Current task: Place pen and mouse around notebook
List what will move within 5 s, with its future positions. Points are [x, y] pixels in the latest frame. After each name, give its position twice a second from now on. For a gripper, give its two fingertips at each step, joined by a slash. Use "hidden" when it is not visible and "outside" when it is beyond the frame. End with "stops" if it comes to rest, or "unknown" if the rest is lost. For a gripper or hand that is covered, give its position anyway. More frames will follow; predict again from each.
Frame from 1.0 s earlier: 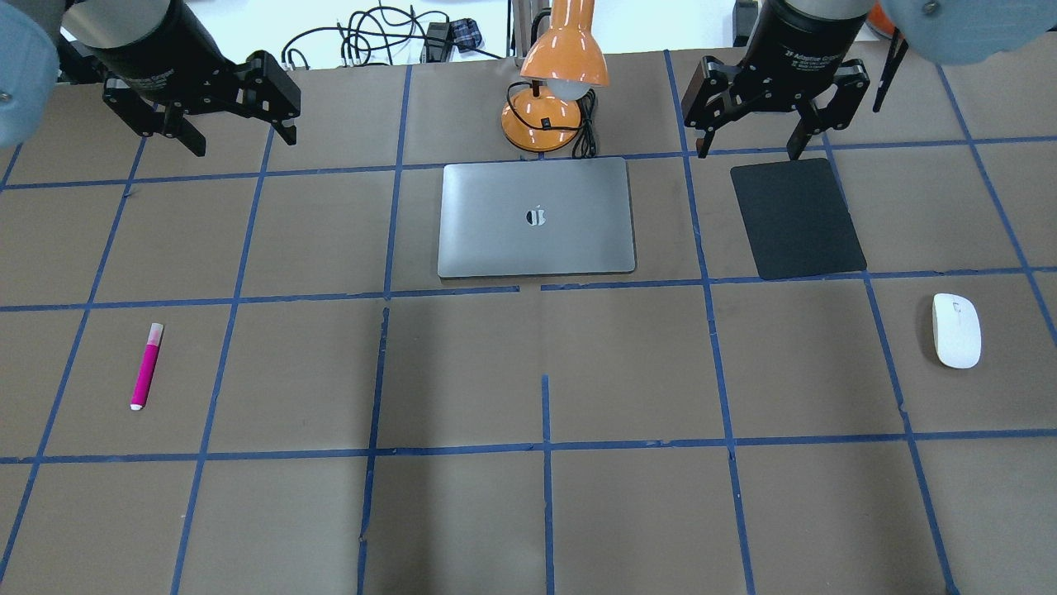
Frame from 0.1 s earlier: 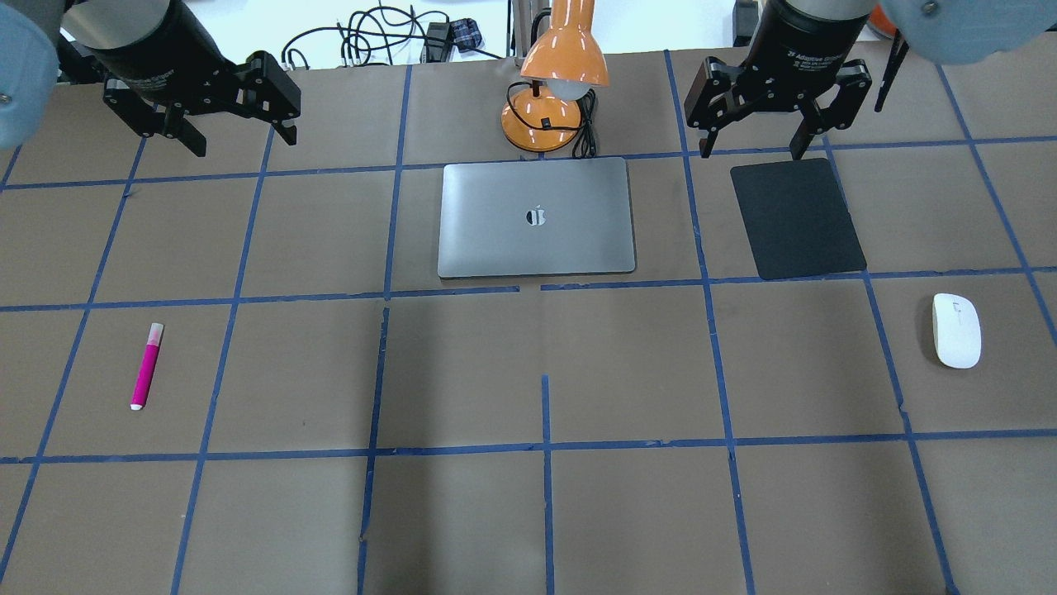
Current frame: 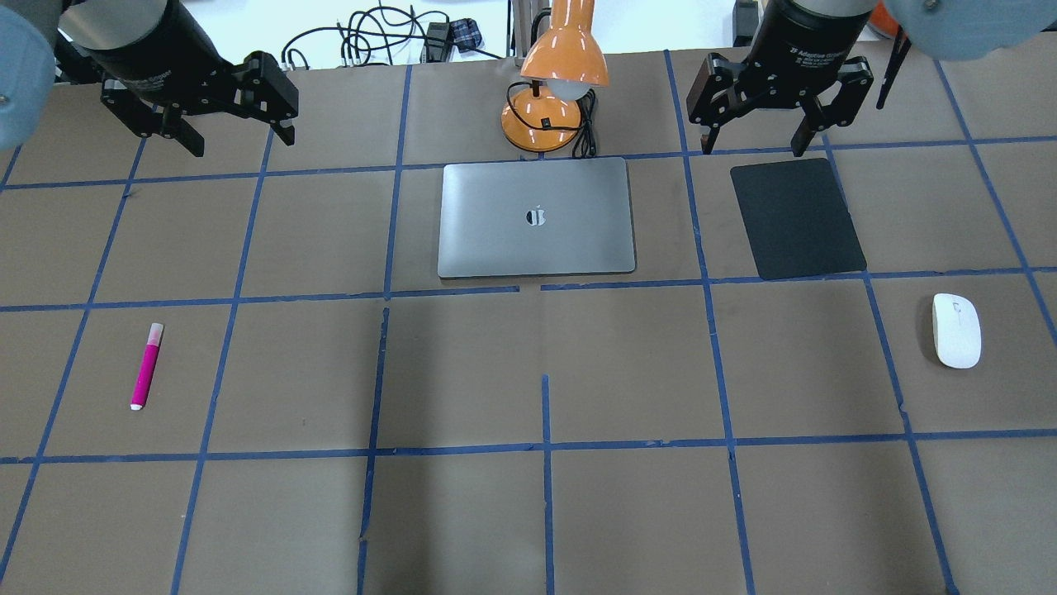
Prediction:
pink marker pen: [147, 367] [147, 367] [147, 367] [147, 367] [148, 366] [169, 355] [190, 344] [261, 327] [379, 328] [497, 329] [555, 337]
white computer mouse: [956, 331] [956, 331] [956, 331] [956, 331] [956, 331] [956, 331] [956, 331] [954, 320] [943, 276] [931, 231] [884, 202]
robot's left gripper: [206, 149]/[288, 138] [156, 160]/[240, 148] [99, 254]/[166, 246] [126, 320]/[182, 319] [125, 341]/[177, 340] [146, 349]/[159, 348] [153, 345]/[164, 342] [272, 304]/[281, 298] [415, 299]/[421, 290] [502, 325]/[506, 315] [535, 337]/[540, 327]
robot's right gripper: [707, 150]/[790, 153] [738, 144]/[819, 148] [865, 160]/[947, 161] [946, 219]/[1026, 218] [948, 286]/[1019, 286] [929, 317]/[994, 321] [931, 324]/[995, 329] [930, 330]/[989, 334] [938, 314]/[980, 316] [905, 226]/[947, 223] [845, 202]/[882, 197]

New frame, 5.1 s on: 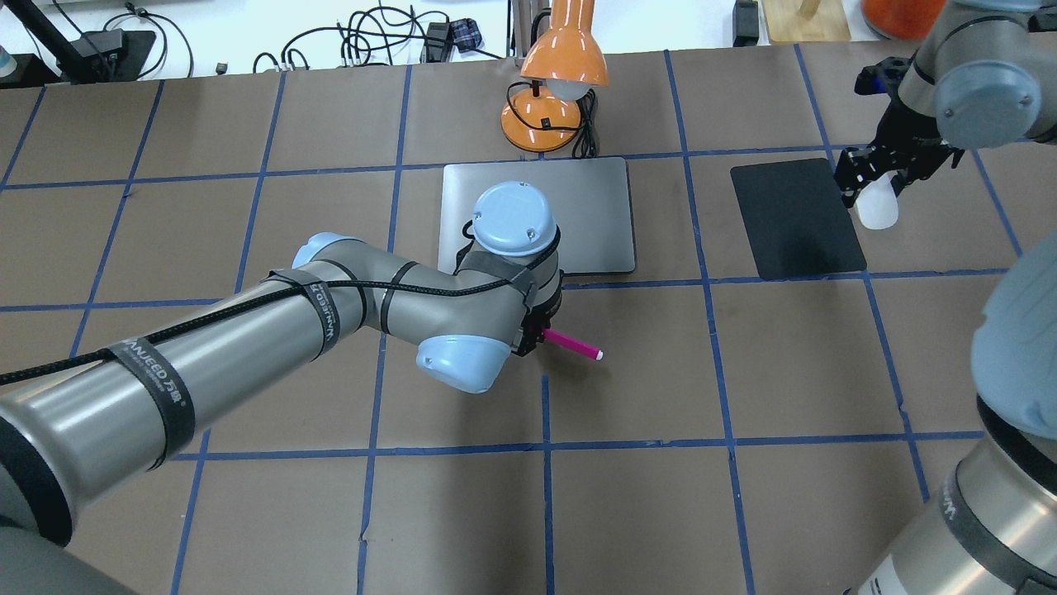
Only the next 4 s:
white computer mouse: [875, 198] [840, 200] [820, 201] [805, 202] stops
robot's left gripper: [534, 337]/[539, 328] [523, 344]/[534, 325] [450, 330]/[506, 301] [316, 268]/[391, 251] [215, 226]/[299, 219] [191, 191]/[276, 180] [186, 187]/[272, 173] stops
robot's right gripper: [838, 203]/[875, 198] [812, 206]/[848, 200] [792, 195]/[827, 190] [783, 206]/[819, 205] [773, 190]/[829, 188] [731, 152]/[799, 149] [700, 161]/[786, 162] [698, 179]/[784, 180] [696, 180]/[782, 180]

